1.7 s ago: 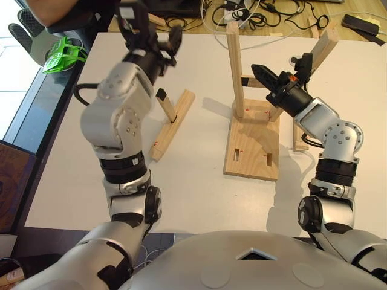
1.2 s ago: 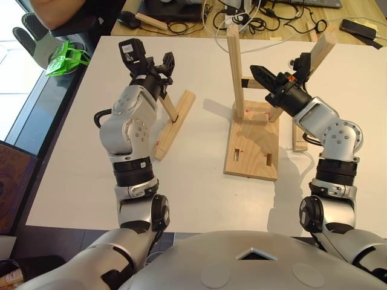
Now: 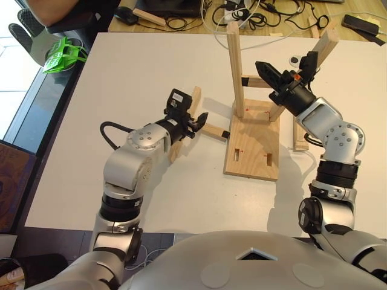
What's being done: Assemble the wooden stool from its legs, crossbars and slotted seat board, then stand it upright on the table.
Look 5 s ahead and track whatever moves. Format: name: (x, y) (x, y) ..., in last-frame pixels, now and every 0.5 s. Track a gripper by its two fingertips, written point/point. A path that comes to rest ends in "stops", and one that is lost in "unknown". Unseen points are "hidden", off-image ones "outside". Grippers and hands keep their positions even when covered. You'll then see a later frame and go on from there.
wooden leg marked 3 with crossbar: (192, 126) (191, 126) (191, 126) (178, 112) (144, 76) (111, 41) (120, 2) (195, 2) (194, 1) (173, 1) (168, 2)
left gripper: (189, 109)/(208, 113) (188, 109)/(206, 114) (187, 110)/(203, 116) (172, 97)/(185, 102) (133, 61)/(147, 65) (93, 25)/(109, 29) outside outside outside outside outside
right gripper: (256, 63)/(259, 62) (260, 64)/(263, 63) (261, 64)/(264, 63) (263, 60)/(266, 59) (272, 51)/(276, 51) (282, 43)/(286, 43) (226, 36)/(229, 35) (182, 37)/(184, 34) (229, 75)/(231, 73) (289, 140)/(290, 138) (279, 158)/(281, 156)

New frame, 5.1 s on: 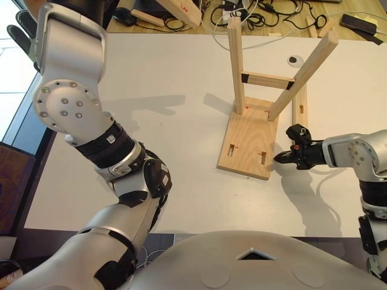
wooden stool seat with two legs and crossbar: (258, 110) (246, 94) (243, 88) (243, 87) (245, 88) (243, 89) (241, 90) (244, 91) stops
wooden leg marked 3 with crossbar: (168, 2) (158, 4) (166, 41) (186, 68) (197, 76) (189, 85) (187, 90) (189, 92) stops
left gripper: outside outside (147, 25)/(164, 24) (168, 48)/(186, 48) (184, 58)/(201, 61) (175, 70)/(193, 70) (172, 78)/(190, 77) (176, 81)/(193, 81) (176, 82)/(194, 82) (164, 70)/(189, 69) outside
right gripper: (273, 159)/(275, 157) (249, 140)/(250, 137) (259, 120)/(261, 118) (264, 113)/(266, 111) (265, 109)/(267, 108) (266, 105)/(268, 104) (268, 104)/(270, 102) (269, 103)/(270, 102) (269, 103)/(271, 102) (268, 105)/(270, 103) (277, 112)/(283, 111)

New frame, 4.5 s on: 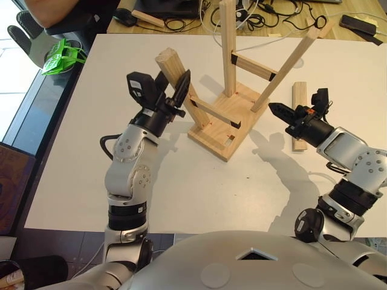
wooden leg marked 3 with crossbar: (187, 91) (190, 92) (192, 94) stops
slotted wooden leg marked 4: (301, 116) (301, 116) (301, 116) (301, 116) (299, 116) (329, 81) hidden hidden hidden hidden (242, 2)
right gripper: (268, 105)/(270, 103) (277, 112)/(283, 111) (285, 120)/(296, 119) (293, 127)/(309, 126) (290, 135)/(304, 137) (310, 110)/(324, 112) outside outside outside outside (214, 0)/(245, 0)

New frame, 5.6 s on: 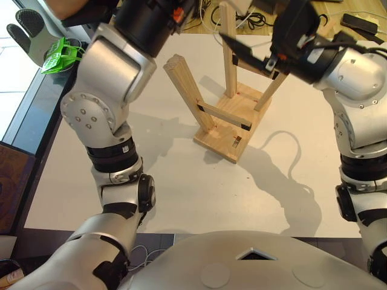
wooden leg marked 3 with crossbar: (195, 95) (195, 95) (195, 95) (195, 95) (195, 95) (195, 95) (195, 95) (195, 95) (206, 104) (226, 117) (232, 118)
slotted wooden leg marked 4: (239, 4) (220, 15) (235, 46) (240, 65) (236, 59) (230, 38) (224, 17) (230, 11) (245, 8) (283, 22) (331, 59)
left gripper: outside (221, 0)/(235, 0) (254, 79)/(254, 95) (249, 108)/(250, 125) (244, 99)/(246, 113) (229, 61)/(243, 79) (213, 23)/(241, 44) (207, 0)/(240, 23) (177, 16)/(205, 26) (190, 34)/(217, 54) (181, 16)/(213, 27)
right gripper: (220, 34)/(248, 0) (254, 0)/(266, 0) outside (235, 0)/(245, 0) (235, 0)/(245, 0) outside outside outside outside outside (347, 18)/(357, 19)

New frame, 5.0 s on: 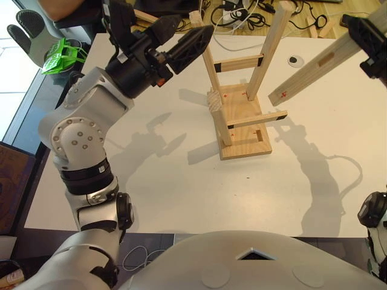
wooden stool seat with two legs and crossbar: (241, 89) (241, 89) (241, 89) (241, 89) (241, 89) (241, 89) (246, 86) (256, 84) (256, 84) (261, 83) (260, 82)
wooden leg marked 3 with crossbar: (232, 118) (232, 118) (232, 118) (232, 118) (232, 118) (239, 117) (252, 114) (264, 108) (266, 109) (280, 109) (280, 109)
slotted wooden leg marked 4: (331, 59) (323, 84) (317, 90) (311, 96) (305, 97) (309, 95) (316, 89) (321, 92) (322, 91) (330, 91) (330, 87)
left gripper: (181, 16)/(213, 27) (174, 8)/(209, 11) (173, 5)/(208, 6) (172, 2)/(207, 1) (178, 5)/(213, 3) (177, 6)/(211, 4) (174, 5)/(207, 1) (175, 5)/(208, 1) (174, 4)/(207, 0) (181, 0)/(214, 0) (183, 3)/(216, 0)
right gripper: (347, 18)/(357, 19) (332, 52)/(343, 53) (323, 59)/(334, 60) (313, 66)/(325, 67) (305, 69)/(317, 69) (307, 68)/(319, 67) (312, 63)/(323, 60) (320, 70)/(331, 69) (319, 70)/(331, 68) (328, 71)/(339, 69) (326, 67)/(337, 63)

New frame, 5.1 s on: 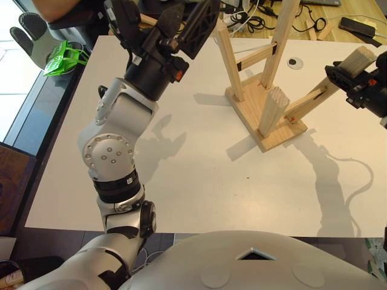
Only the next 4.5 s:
wooden stool seat with two legs and crossbar: (259, 82) (260, 81) (262, 79) (262, 79) (262, 79) (262, 79) (262, 79) (262, 79) (263, 79) (299, 86)
wooden leg marked 3 with crossbar: (280, 109) (282, 106) (285, 101) (286, 101) (286, 101) (286, 101) (286, 101) (286, 101) (288, 101) (356, 112)
slotted wooden leg marked 4: (330, 86) (332, 84) (334, 81) (334, 81) (334, 80) (335, 81) (335, 81) (336, 81) (337, 80) (366, 85)
left gripper: (183, 4)/(216, 0) (183, 4)/(216, 0) (183, 4)/(216, 0) (186, 2)/(220, 0) (188, 1)/(222, 0) (183, 1)/(217, 0) (179, 0)/(212, 0) (177, 0)/(209, 0) outside outside
right gripper: (325, 66)/(336, 62) (320, 75)/(339, 72) (313, 84)/(342, 83) (304, 90)/(320, 83) (293, 88)/(300, 77) (278, 54)/(286, 47) (263, 20)/(272, 18) (246, 23)/(258, 21) (225, 82)/(247, 72) (288, 86)/(312, 75)

